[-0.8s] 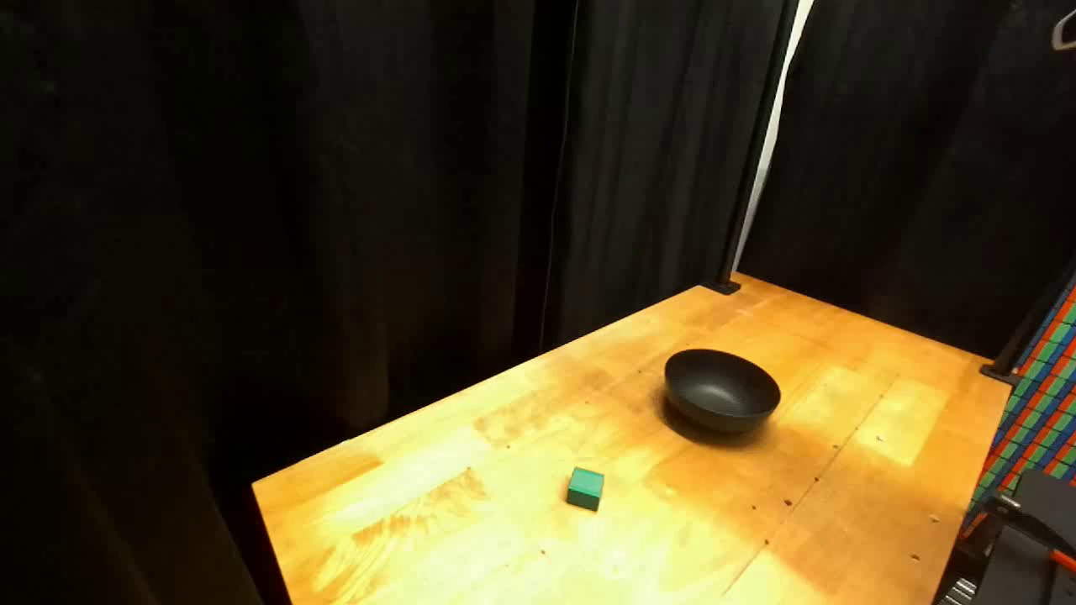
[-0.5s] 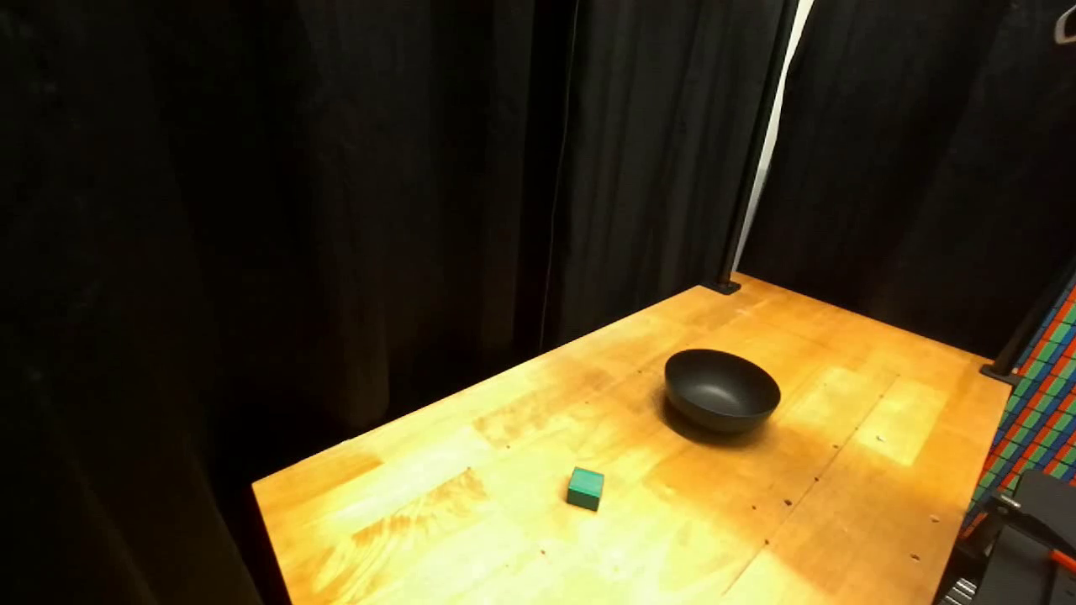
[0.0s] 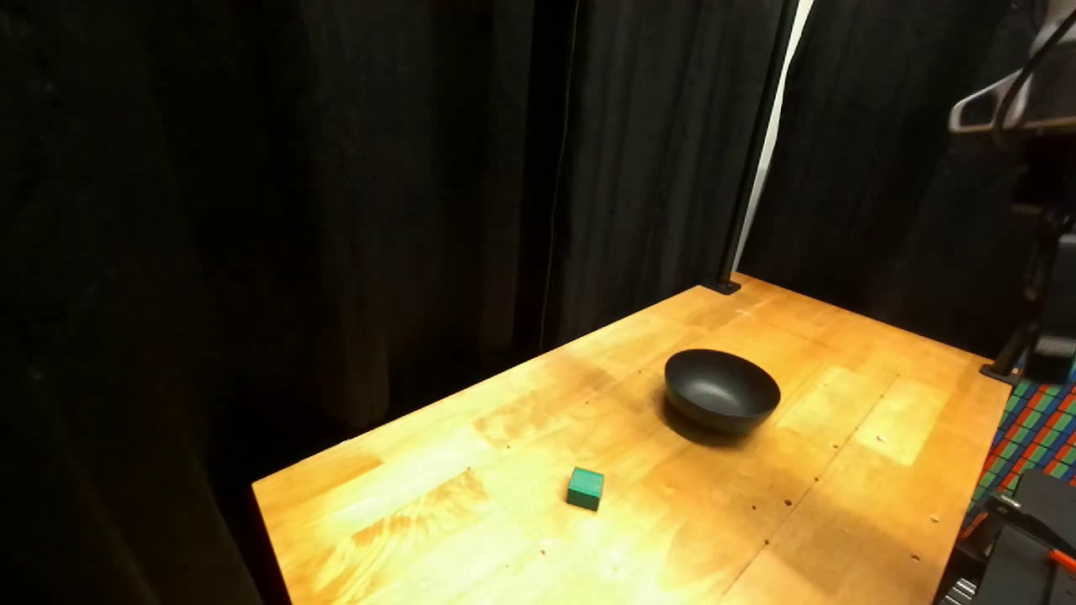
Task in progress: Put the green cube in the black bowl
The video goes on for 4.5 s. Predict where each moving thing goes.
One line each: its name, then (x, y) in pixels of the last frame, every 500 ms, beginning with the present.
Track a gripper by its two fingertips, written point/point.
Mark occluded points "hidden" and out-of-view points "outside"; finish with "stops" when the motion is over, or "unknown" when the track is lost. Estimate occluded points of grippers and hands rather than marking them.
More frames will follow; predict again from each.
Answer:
green cube: (585, 489) (585, 489) (585, 489) (586, 489) (588, 492) (590, 494) (608, 471) (647, 407) (688, 384) (721, 392)
robot gripper: (1039, 380)/(1074, 353) (858, 500)/(916, 452) (695, 577)/(767, 516) (605, 540)/(668, 490) (593, 526)/(647, 485) (581, 511)/(625, 480) (590, 478)/(626, 454) (631, 415)/(662, 397) (662, 372)/(697, 355) (679, 351)/(723, 333)

